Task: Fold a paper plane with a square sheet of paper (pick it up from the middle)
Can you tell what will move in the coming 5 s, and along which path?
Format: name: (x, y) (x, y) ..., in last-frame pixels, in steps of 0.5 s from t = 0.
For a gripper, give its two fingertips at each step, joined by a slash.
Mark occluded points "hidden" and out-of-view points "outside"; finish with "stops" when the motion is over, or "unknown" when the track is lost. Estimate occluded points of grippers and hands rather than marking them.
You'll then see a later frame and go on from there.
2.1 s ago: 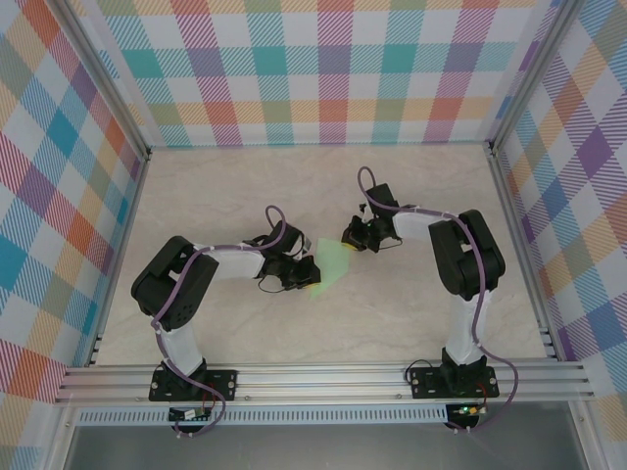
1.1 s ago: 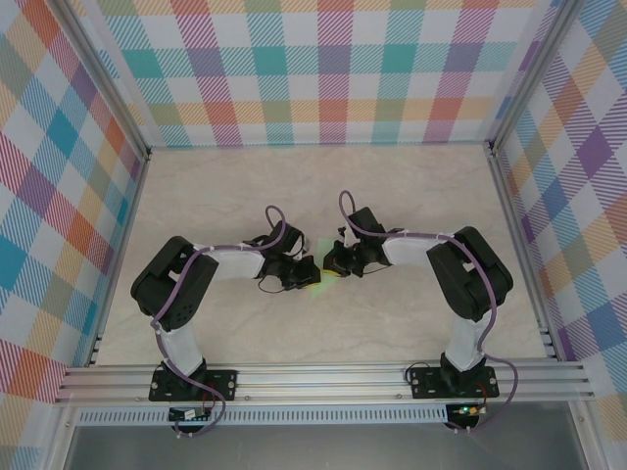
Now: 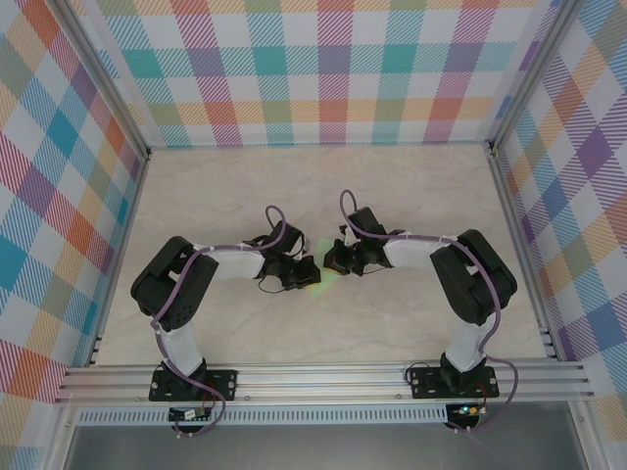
robot's left gripper: (318, 284)/(319, 283) (318, 284)/(319, 283) (318, 284)/(319, 283) (318, 284)/(319, 283) (318, 284)/(319, 283) (310, 286)/(315, 285) (304, 273)/(312, 271) (302, 278)/(311, 277) stops
robot's right gripper: (324, 267)/(324, 267) (323, 272)/(323, 272) (331, 252)/(332, 252) (338, 248)/(338, 248) (345, 238)/(345, 239) (348, 237)/(354, 241) (343, 263)/(352, 269) (338, 267)/(347, 274) stops

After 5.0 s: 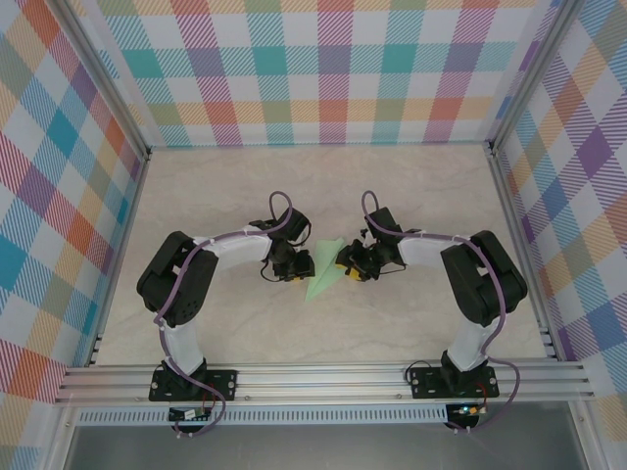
robot's right gripper: (336, 266)/(345, 273) (332, 267)/(341, 274) (336, 268)/(345, 275) (331, 266)/(340, 273) (326, 259)/(336, 267) (318, 247)/(330, 254) (326, 251)/(339, 257) (324, 252)/(337, 258) (315, 256)/(327, 263) (312, 253)/(323, 260) (313, 262)/(319, 264)

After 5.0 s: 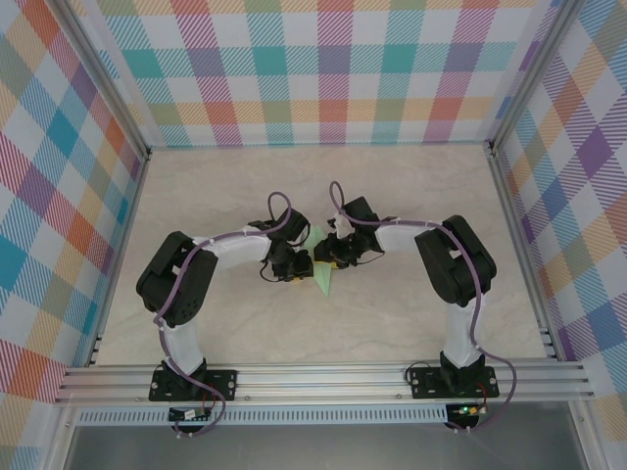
light green folded paper: (318, 257) (321, 257) (366, 261) (350, 273) (344, 275) (340, 274) stops
robot's left gripper: (303, 278)/(310, 277) (288, 282)/(295, 280) (257, 270)/(266, 267) (235, 271)/(245, 265) (243, 276)/(253, 270) (273, 278)/(284, 273) (299, 277)/(309, 272) (311, 280)/(321, 275) (322, 279)/(330, 274) (328, 275)/(335, 271) (326, 274)/(327, 273)
robot's right gripper: (313, 262)/(319, 264) (320, 262)/(321, 262) (363, 257)/(363, 257) (347, 278)/(355, 275) (315, 278)/(338, 274) (336, 277)/(340, 278) (344, 284)/(347, 285) stops

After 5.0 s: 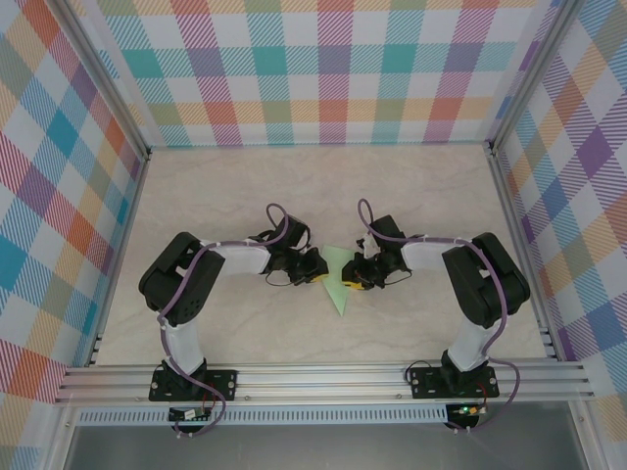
light green folded paper: (337, 274) (328, 269) (328, 270) (327, 270) (325, 270) (324, 269) (323, 268) (325, 270) (328, 268) stops
robot's left gripper: (325, 274)/(327, 273) (317, 268)/(318, 267) (316, 268)/(318, 267) (316, 269)/(319, 268) (316, 269)/(318, 267) (315, 269)/(318, 267) (308, 272)/(316, 267) (280, 261)/(296, 249) (284, 264)/(299, 252) (300, 262)/(310, 254) (323, 265)/(332, 258)
robot's right gripper: (342, 282)/(346, 284) (336, 273)/(349, 274) (342, 286)/(357, 282) (325, 298)/(338, 288) (321, 296)/(331, 288) (327, 291)/(331, 288) (330, 289)/(330, 289) (329, 291)/(330, 291) (335, 288)/(335, 288) stops

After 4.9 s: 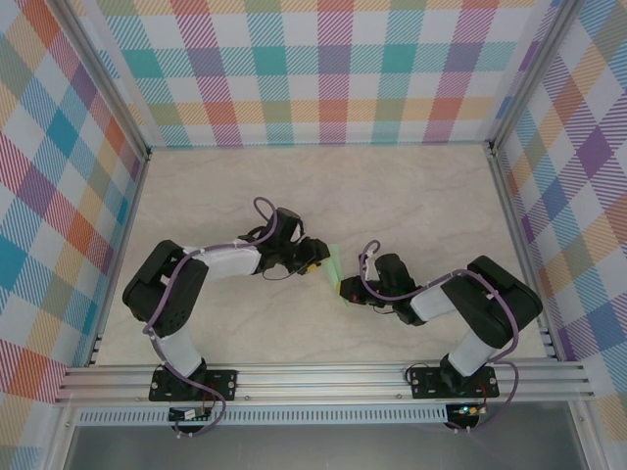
robot's left gripper: (321, 264)/(330, 257) (328, 263)/(337, 257) (330, 263)/(338, 257) (333, 259)/(337, 256) (333, 260)/(336, 258) (333, 260)/(336, 258) (332, 260)/(335, 257) (303, 255)/(315, 245) (284, 260)/(297, 249) (305, 264)/(315, 257) (319, 266)/(328, 259)
robot's right gripper: (338, 288)/(338, 288) (338, 287)/(341, 288) (335, 282)/(343, 283) (335, 287)/(348, 283) (324, 289)/(340, 279) (331, 285)/(342, 278) (337, 282)/(339, 280) (334, 288)/(334, 288) (332, 288)/(332, 288) stops

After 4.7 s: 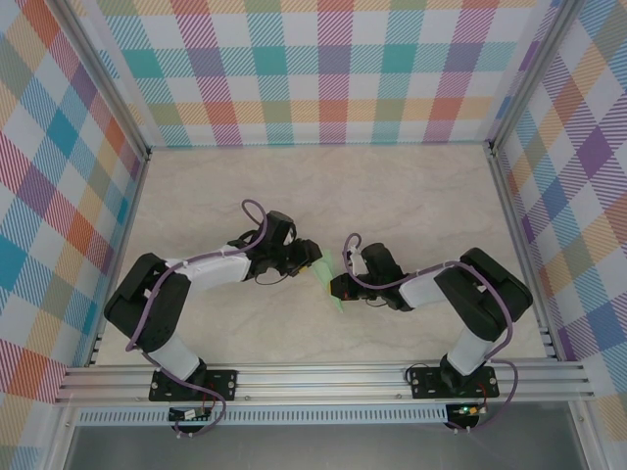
robot's left gripper: (311, 264)/(320, 257) (322, 266)/(331, 260) (324, 270)/(333, 263) (323, 271)/(332, 265) (319, 254)/(331, 247) (321, 265)/(333, 257) stops

